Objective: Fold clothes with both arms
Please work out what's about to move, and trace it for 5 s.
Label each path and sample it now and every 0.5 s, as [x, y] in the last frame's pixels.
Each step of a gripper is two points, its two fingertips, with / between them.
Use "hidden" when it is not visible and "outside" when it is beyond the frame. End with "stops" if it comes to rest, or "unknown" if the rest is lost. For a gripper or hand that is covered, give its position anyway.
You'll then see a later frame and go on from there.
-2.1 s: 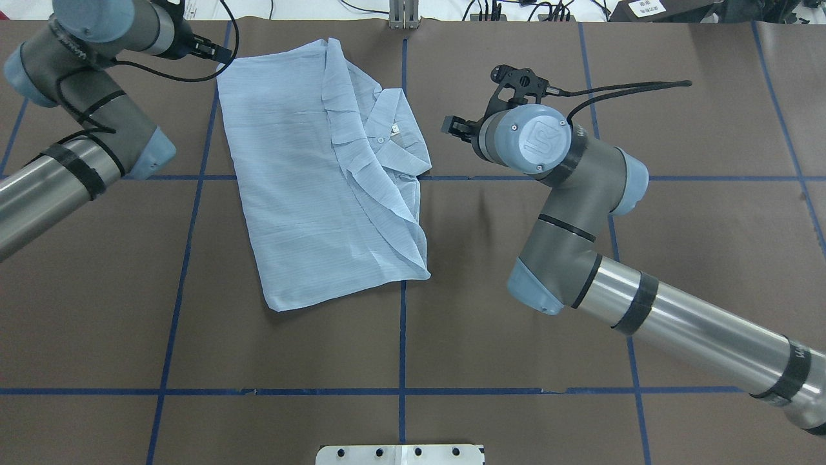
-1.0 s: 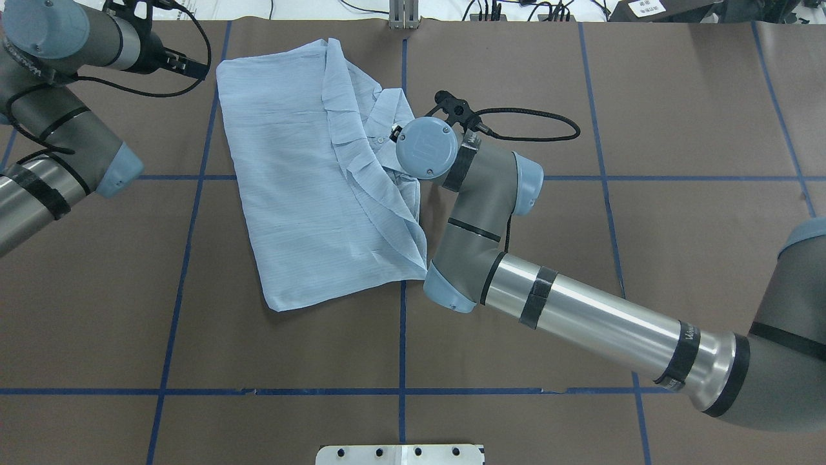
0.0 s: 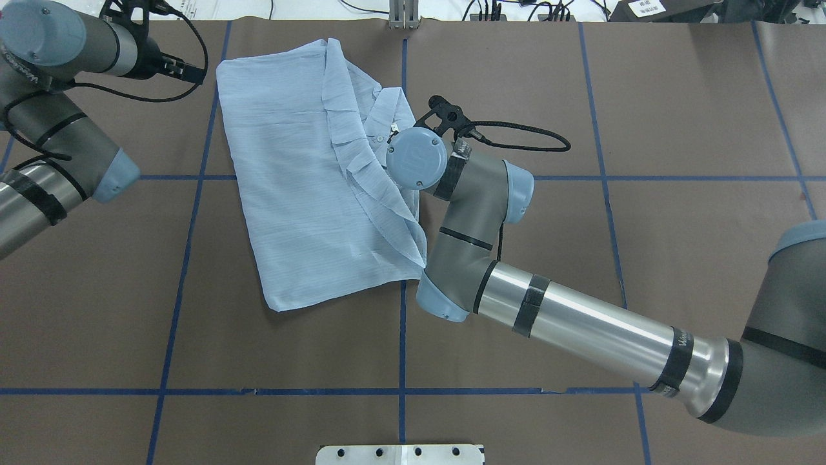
light blue shirt: [323, 177] [330, 180] [376, 202] [383, 204] stops
robot's left gripper: [161, 58]/[203, 75] [160, 59]/[202, 75] [159, 61]/[202, 76] [156, 64]/[199, 79] [158, 67]/[201, 82] [160, 70]/[203, 85] [162, 75]/[204, 89] [161, 76]/[204, 90] [160, 79]/[202, 93] [167, 87]/[209, 100] [169, 88]/[210, 101]
robot's right gripper: [418, 158]/[421, 160] [433, 163]/[434, 164] [481, 207]/[482, 208] [480, 198]/[497, 207] [419, 178]/[466, 191] [396, 190]/[441, 191] [392, 209]/[435, 201] [402, 215]/[443, 203] [410, 215]/[449, 201] [418, 206]/[458, 190] [453, 201]/[493, 184]

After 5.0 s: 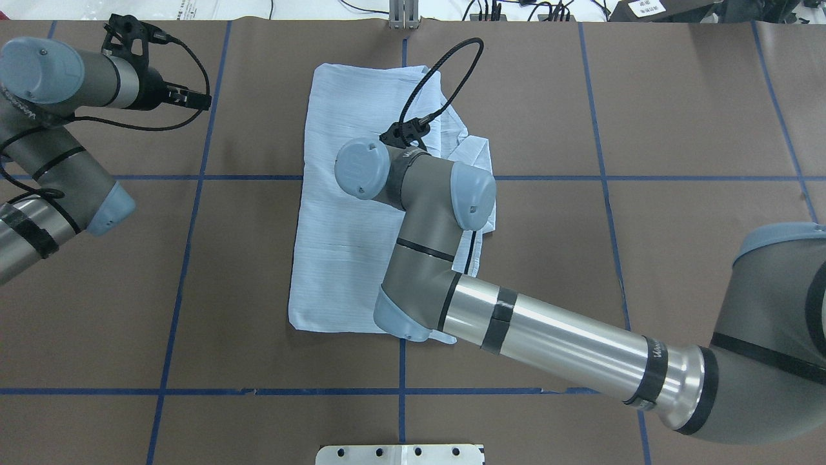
robot's left gripper: [169, 88]/[210, 101] [172, 95]/[213, 108] [186, 100]/[226, 110] [227, 174]/[269, 178] [271, 285]/[319, 283] [281, 313]/[325, 311] [284, 314]/[317, 312] [292, 312]/[316, 311] [305, 309]/[306, 309] stops
robot's right gripper: [447, 202]/[487, 184] [510, 195]/[552, 175] [515, 170]/[564, 155] [497, 170]/[549, 172] [492, 174]/[543, 184] [491, 177]/[542, 186] [490, 178]/[541, 188] [490, 179]/[540, 188] [486, 180]/[536, 191] [457, 217]/[503, 239] [425, 278]/[461, 306]

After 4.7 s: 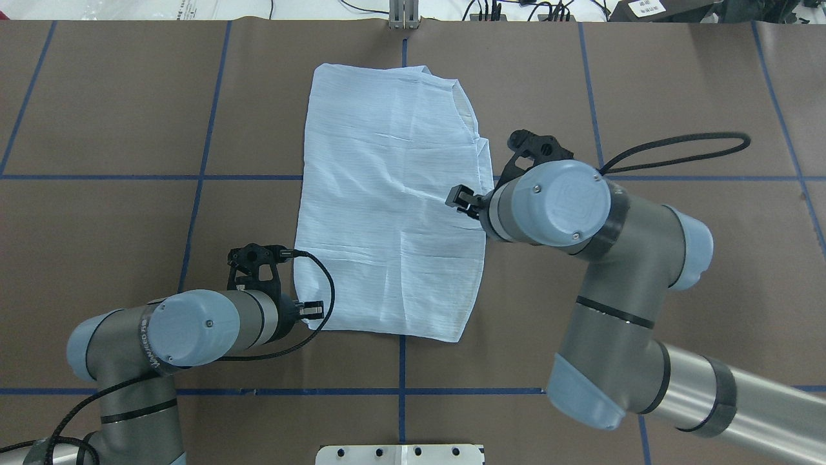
light blue shirt: [391, 204] [391, 204] [391, 204] [391, 204] [391, 204] [391, 204] [392, 203] [396, 201] [406, 239] [402, 256] [398, 248]
robot's left gripper: [307, 309]/[308, 309] [310, 309]/[311, 309] [312, 309]/[312, 309] [312, 309]/[312, 309] [311, 308]/[312, 308] [311, 308]/[312, 308] [312, 308]/[313, 308] [330, 305]/[330, 305] [341, 326]/[341, 326] [329, 350]/[329, 350] [328, 264]/[328, 264]
robot's right gripper: [445, 243]/[488, 268] [415, 285]/[447, 312] [409, 303]/[433, 330] [409, 313]/[434, 339] [411, 312]/[434, 337] [413, 308]/[428, 325] [420, 304]/[421, 305] [425, 284]/[426, 285] [453, 315]/[455, 316] [464, 322]/[465, 324] [426, 246]/[428, 247]

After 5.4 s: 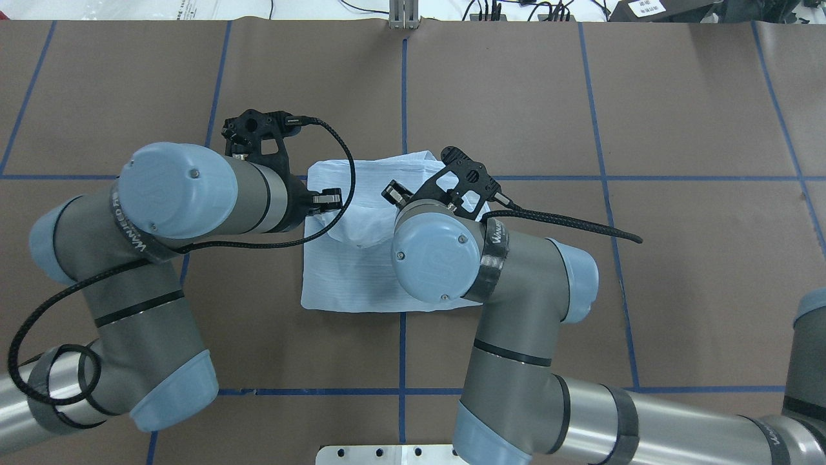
light blue shirt: [398, 235] [398, 230] [399, 225] [399, 222] [399, 219] stops
robot's left gripper: [322, 205]/[322, 205] [330, 176]/[330, 176] [322, 171]/[323, 171] [321, 169]/[322, 169] [321, 168]/[322, 168] [308, 162]/[337, 163] [299, 171]/[343, 173] [302, 170]/[345, 172] [286, 137]/[329, 137] [278, 114]/[321, 119] [262, 123]/[305, 129]
robot's right gripper: [418, 206]/[419, 206] [411, 175]/[412, 175] [409, 171]/[410, 171] [413, 166]/[413, 166] [419, 156]/[420, 156] [407, 148]/[432, 160] [413, 145]/[457, 161] [423, 148]/[468, 163] [424, 149]/[468, 165] [411, 152]/[456, 164] [412, 141]/[447, 146]

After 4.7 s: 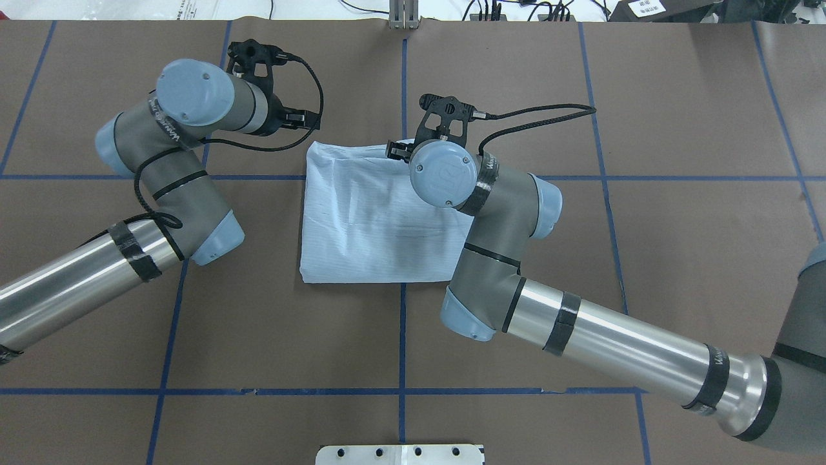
robot's left gripper: [269, 119]/[312, 125] [261, 123]/[304, 129] [261, 124]/[304, 130] [259, 125]/[302, 131] [260, 126]/[303, 132] [260, 127]/[303, 132] [268, 126]/[312, 130] [282, 157]/[329, 161] [227, 168]/[281, 185] [76, 103]/[131, 139] outside
robot's right gripper: [405, 149]/[448, 160] [416, 140]/[447, 143] [421, 146]/[447, 148] [425, 146]/[432, 146] [435, 141]/[436, 141] [453, 136]/[455, 136] [431, 123]/[462, 128] [465, 93]/[511, 101] [608, 67]/[662, 64] [798, 100]/outside outside

